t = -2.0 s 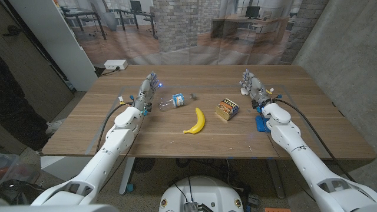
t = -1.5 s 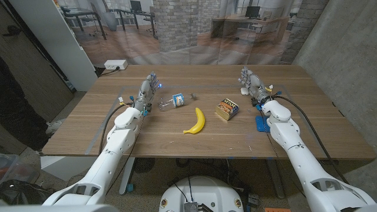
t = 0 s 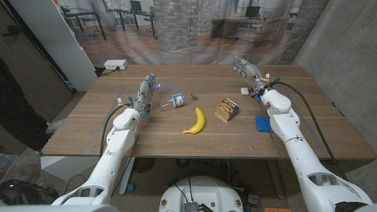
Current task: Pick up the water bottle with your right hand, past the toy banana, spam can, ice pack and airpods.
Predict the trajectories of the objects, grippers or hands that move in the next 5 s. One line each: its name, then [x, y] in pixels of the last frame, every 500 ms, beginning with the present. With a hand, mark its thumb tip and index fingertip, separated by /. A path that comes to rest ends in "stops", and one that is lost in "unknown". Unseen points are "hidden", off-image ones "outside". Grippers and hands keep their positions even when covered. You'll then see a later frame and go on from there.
right robot hand: [234, 68]/[237, 57] [231, 65]/[233, 54] [229, 61]/[229, 50] [226, 58]/[225, 47] [221, 55]/[220, 44] [215, 51]/[215, 43] [210, 50]/[211, 43] [205, 51]/[205, 43] [200, 54]/[200, 44] [195, 58]/[194, 47] [191, 63]/[189, 51]

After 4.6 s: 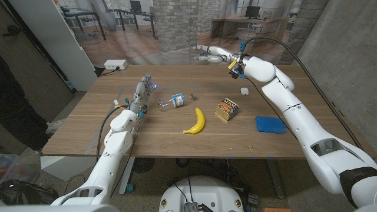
right robot hand: [194, 58]/[193, 48] [191, 64]/[188, 52] [189, 70]/[184, 56] [187, 74]/[182, 60] [185, 79]/[180, 64] [184, 82]/[179, 69] [184, 85]/[177, 73] [183, 89]/[176, 77] [183, 92]/[176, 80] [183, 94]/[175, 83] [182, 96]/[173, 86]

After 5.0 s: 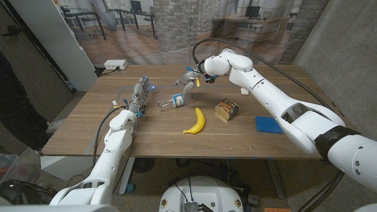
right robot hand: [182, 96]/[173, 86] [181, 97]/[172, 87] [181, 99]/[171, 89] [180, 100]/[171, 90] [179, 101]/[171, 91] [179, 103]/[171, 92] [178, 104]/[170, 93] [178, 106]/[169, 94] [178, 107]/[168, 95] stops

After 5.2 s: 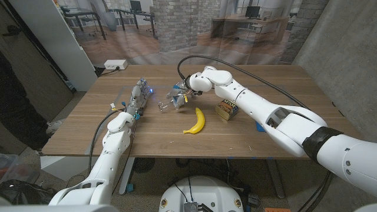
clear water bottle with blue label: [176, 102] [177, 103] [177, 103] [176, 100] [174, 96] [172, 92] [170, 88] [171, 85] [171, 82] [171, 79] [174, 74]
right robot hand: [177, 108]/[167, 98] [177, 108]/[168, 99] [177, 108]/[168, 99] [175, 105]/[167, 96] [173, 101]/[165, 93] [172, 98]/[164, 89] [170, 94]/[163, 86] [171, 91]/[163, 82] [171, 87]/[163, 78] [171, 84]/[163, 74] [174, 79]/[166, 69]

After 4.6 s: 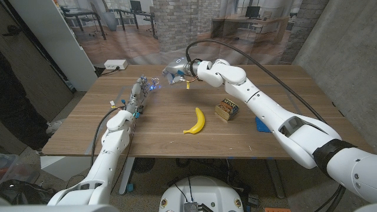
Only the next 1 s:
clear water bottle with blue label: [171, 78] [174, 73] [178, 69]
right robot hand: [171, 83]/[163, 74] [174, 78]/[166, 68] [178, 73]/[170, 63]

